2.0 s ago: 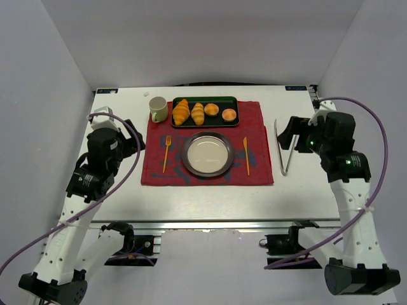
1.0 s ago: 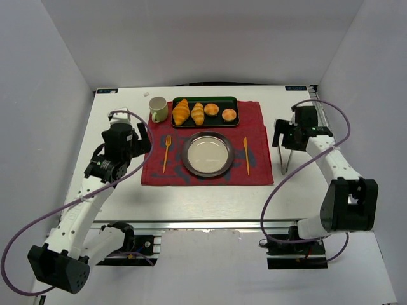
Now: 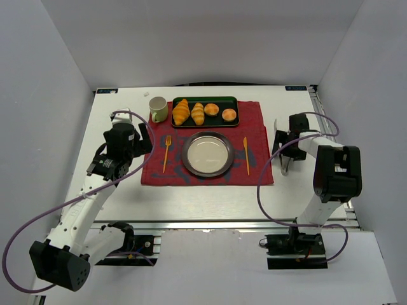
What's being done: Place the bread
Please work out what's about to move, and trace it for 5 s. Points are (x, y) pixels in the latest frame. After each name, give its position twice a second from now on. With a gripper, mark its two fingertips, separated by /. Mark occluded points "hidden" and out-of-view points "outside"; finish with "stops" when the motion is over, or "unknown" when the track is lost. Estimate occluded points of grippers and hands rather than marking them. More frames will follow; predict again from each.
metal tongs: (286, 147) (288, 144) (292, 131) (291, 131) (272, 122) (232, 114) (214, 121) (211, 127) (213, 126) (226, 138) (231, 171)
small striped bread roll: (198, 114) (198, 114) (198, 114) (198, 114) (198, 114) (198, 114) (198, 114) (198, 114) (200, 110) (207, 120) (210, 155)
robot's right gripper: (275, 155)/(294, 159) (284, 155)/(286, 155) (286, 142)/(292, 143) (288, 138)/(292, 139) (275, 123)/(282, 124) (230, 115)/(237, 115) (214, 128)/(222, 127) (212, 133)/(221, 132) (216, 133)/(218, 133) (228, 139)/(231, 139) (236, 178)/(239, 177)

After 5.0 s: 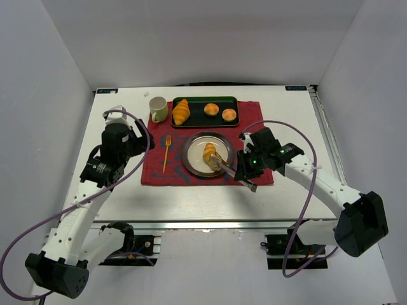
metal tongs: (231, 172) (228, 173) (225, 173) (225, 170) (226, 165) (226, 165) (225, 168) (221, 174) (224, 184) stops
small striped bread roll: (211, 156) (206, 156) (203, 156) (202, 156) (205, 150) (205, 150) (205, 155) stops
robot's right gripper: (235, 179)/(238, 178) (229, 180)/(232, 179) (227, 181)/(233, 179) (225, 176)/(233, 174) (227, 171)/(234, 170) (228, 171)/(235, 170) (226, 174)/(235, 173) (225, 174)/(235, 173) (227, 172)/(236, 171) (227, 179)/(244, 175) (225, 191)/(241, 186)

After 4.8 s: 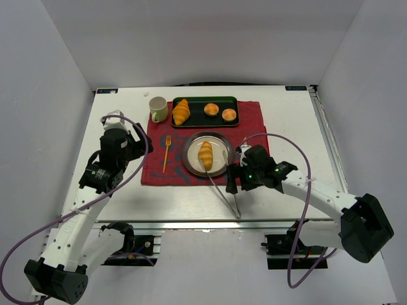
metal tongs: (224, 184) (224, 184) (224, 184) (225, 184) (228, 184) (229, 175) (263, 150) (285, 144) (288, 147) stops
robot's right gripper: (227, 189)/(243, 185) (221, 193)/(237, 187) (218, 198)/(235, 191) (221, 195)/(232, 191) (222, 192)/(230, 188) (222, 182)/(230, 180) (254, 155)/(262, 155) (281, 147)/(289, 149) (282, 151)/(293, 152) (279, 150)/(297, 153) (280, 127)/(300, 130)

